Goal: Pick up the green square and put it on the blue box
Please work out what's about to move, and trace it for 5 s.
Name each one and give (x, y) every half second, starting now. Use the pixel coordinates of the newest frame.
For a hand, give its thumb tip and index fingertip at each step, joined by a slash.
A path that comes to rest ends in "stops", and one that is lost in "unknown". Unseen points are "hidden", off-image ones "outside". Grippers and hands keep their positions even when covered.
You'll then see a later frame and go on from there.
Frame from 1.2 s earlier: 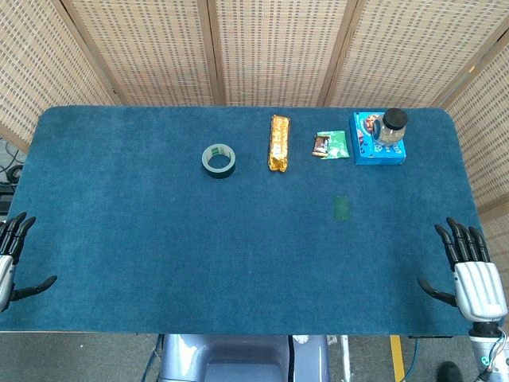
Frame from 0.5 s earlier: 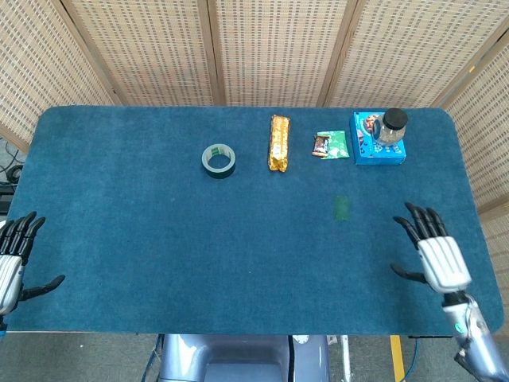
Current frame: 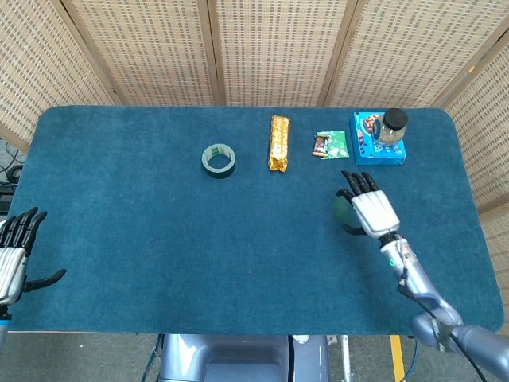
right robot hand: (344, 226)/(336, 194) (335, 222)/(327, 195) (335, 222)/(326, 198) (337, 221)/(329, 200) (339, 217)/(333, 197) (342, 209)/(337, 189) (345, 208)/(338, 187) (341, 217)/(333, 198) (343, 215)/(337, 198) stops

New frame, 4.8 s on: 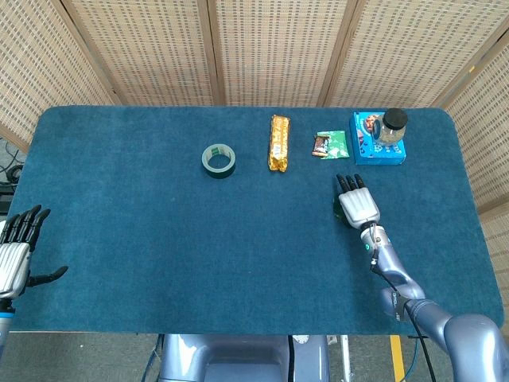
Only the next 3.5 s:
green square of tape: (342, 208) (342, 208) (342, 208) (341, 206) (344, 198) (353, 179) (368, 164) (364, 213)
right robot hand: (342, 215)/(338, 197) (341, 214)/(338, 200) (340, 213)/(336, 200) (340, 212)/(338, 199) (346, 202)/(344, 190) (360, 178)/(359, 167) (378, 168)/(380, 147) (386, 214)/(398, 160)

